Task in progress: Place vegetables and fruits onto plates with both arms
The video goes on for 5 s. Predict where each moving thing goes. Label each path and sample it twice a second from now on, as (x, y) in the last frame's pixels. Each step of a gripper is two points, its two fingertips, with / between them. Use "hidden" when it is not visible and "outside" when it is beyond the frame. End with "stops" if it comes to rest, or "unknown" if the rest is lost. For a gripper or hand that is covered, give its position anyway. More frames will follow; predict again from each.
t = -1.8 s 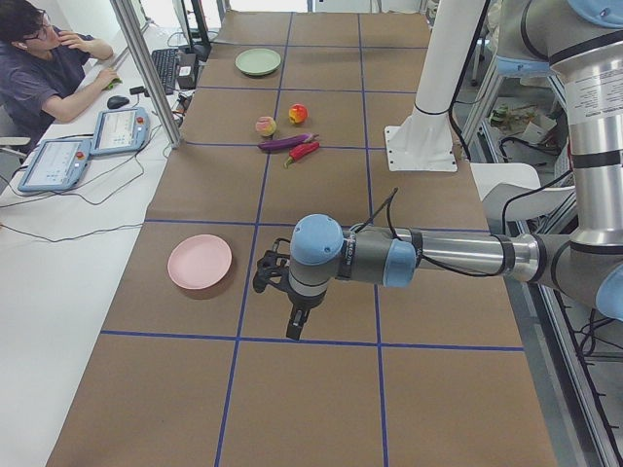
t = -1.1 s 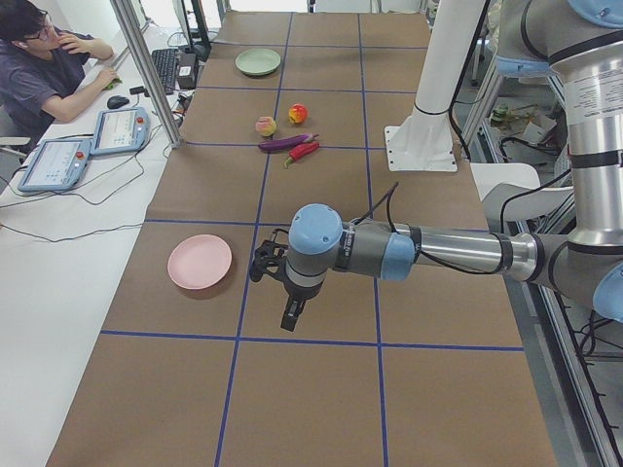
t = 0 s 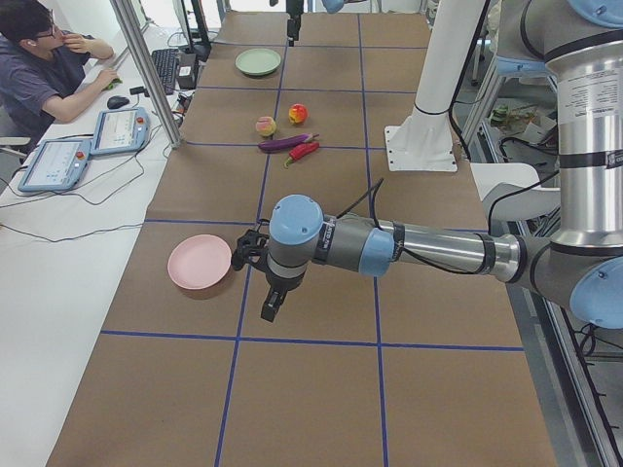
red-yellow apple: (298, 114) (298, 114) (298, 114) (298, 114) (298, 114) (298, 114) (298, 114) (291, 106) (278, 91) (262, 72) (254, 60)
robot's right gripper: (292, 52)/(296, 46) (292, 82)/(297, 74) (289, 107)/(293, 96) (288, 113)/(289, 100) (292, 117)/(291, 104) (295, 121)/(294, 108) (297, 123)/(295, 110) (293, 118)/(292, 106) (271, 94)/(271, 83) (255, 73)/(253, 64) (254, 61)/(252, 53)

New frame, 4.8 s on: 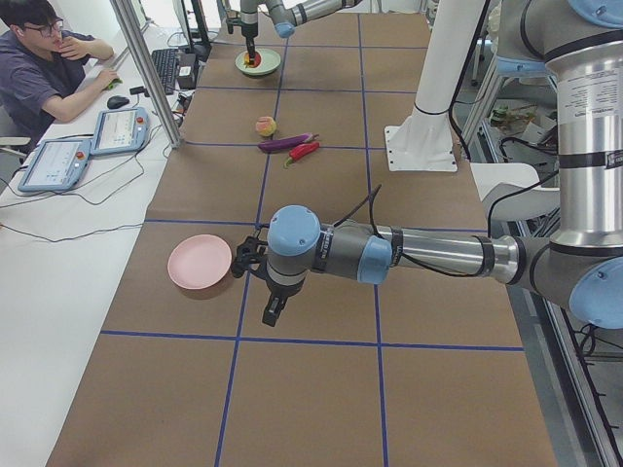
yellow-pink peach: (266, 126) (266, 126) (266, 126) (266, 126) (266, 126) (266, 126) (266, 126) (266, 126) (266, 126) (265, 125) (255, 113)
robot's right gripper: (252, 64)/(251, 56) (256, 59)/(254, 52) (253, 59)/(252, 51) (254, 76)/(252, 68) (260, 105)/(259, 95) (267, 123)/(267, 109) (266, 128)/(266, 113) (263, 129)/(264, 114) (260, 131)/(261, 116) (264, 134)/(264, 118) (266, 135)/(266, 120)

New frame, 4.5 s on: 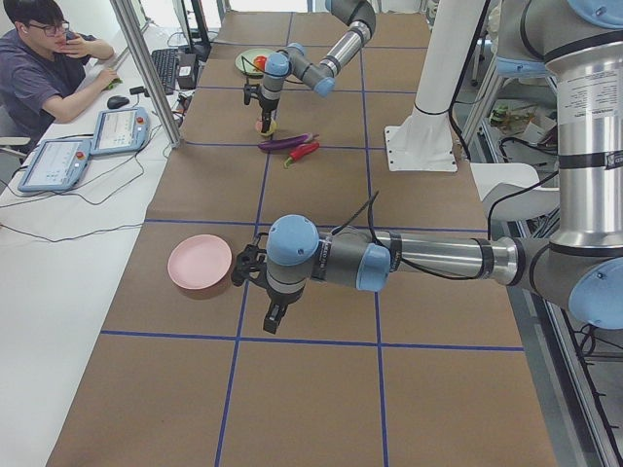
yellow-pink peach: (266, 126) (256, 114) (246, 101) (247, 77) (251, 52) (255, 41) (261, 54) stops
robot's left gripper: (273, 325)/(288, 291) (272, 324)/(287, 291) (272, 324)/(287, 291) (272, 323)/(287, 290) (272, 322)/(287, 289) (272, 321)/(287, 288) (272, 321)/(287, 288) (272, 320)/(288, 287) (267, 313)/(280, 279) (255, 280)/(265, 249) (266, 226)/(274, 201)
robot's right gripper: (263, 133)/(264, 118) (267, 136)/(266, 121) (252, 116)/(250, 102) (244, 75)/(239, 66) (250, 42)/(244, 36) (260, 51)/(254, 43) (264, 62)/(259, 53) (265, 47)/(261, 38) (292, 31)/(290, 23) (321, 17)/(320, 10) (332, 9)/(330, 1)

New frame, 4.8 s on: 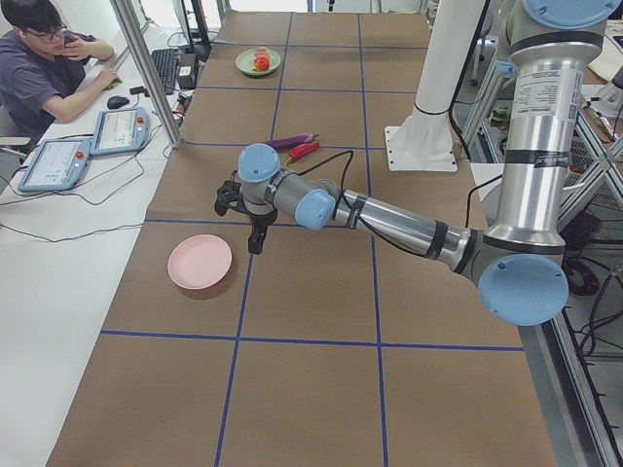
purple eggplant: (286, 142) (286, 142) (286, 142) (286, 142) (286, 142) (286, 142) (286, 142) (286, 142) (286, 142) (285, 142) (271, 138)
robot's left gripper: (259, 249)/(269, 221) (281, 196)/(285, 175) (292, 160)/(290, 143) (287, 149)/(285, 134) (285, 146)/(283, 131) (285, 147)/(283, 133) (287, 148)/(285, 136) (288, 148)/(286, 137) (288, 148)/(286, 140) (287, 148)/(286, 141) (277, 142)/(277, 136)

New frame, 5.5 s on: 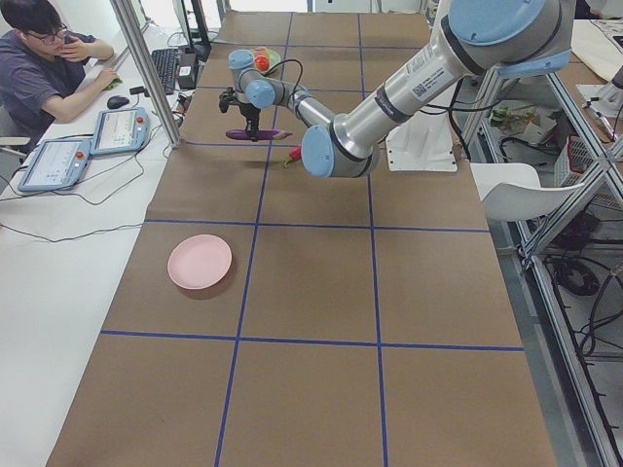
purple eggplant: (257, 134) (238, 179) (218, 224) (201, 262) (196, 262) (193, 263) (192, 264) (193, 264) stops
robot's left gripper: (249, 147)/(251, 140) (224, 182)/(230, 175) (201, 230)/(209, 223) (186, 259)/(203, 248) (184, 253)/(204, 236) (220, 210)/(229, 191) (279, 167)/(277, 150) (300, 156)/(289, 144) (311, 157)/(300, 147) (308, 159)/(298, 150) (301, 156)/(298, 152)

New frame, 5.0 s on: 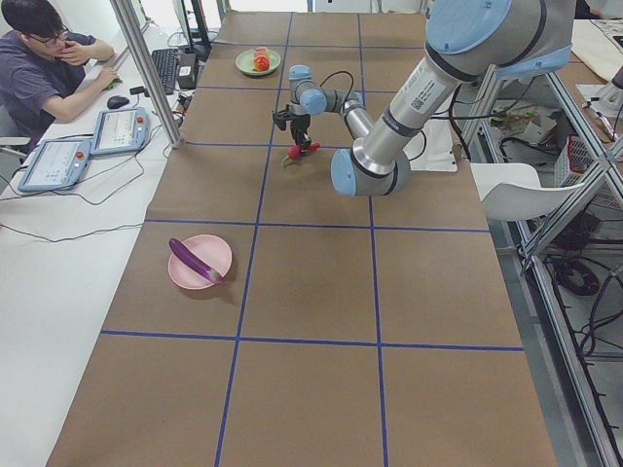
red chili pepper: (301, 151) (283, 154) (256, 193) (228, 236) (212, 261) stops
robot's left gripper: (302, 156)/(298, 152) (283, 157)/(283, 153) (247, 193)/(252, 188) (212, 248)/(221, 244) (201, 265)/(220, 255) (209, 252)/(229, 233) (245, 276)/(259, 249) (297, 349)/(308, 315) (307, 362)/(313, 324) (306, 350)/(309, 311) (304, 345)/(307, 307)

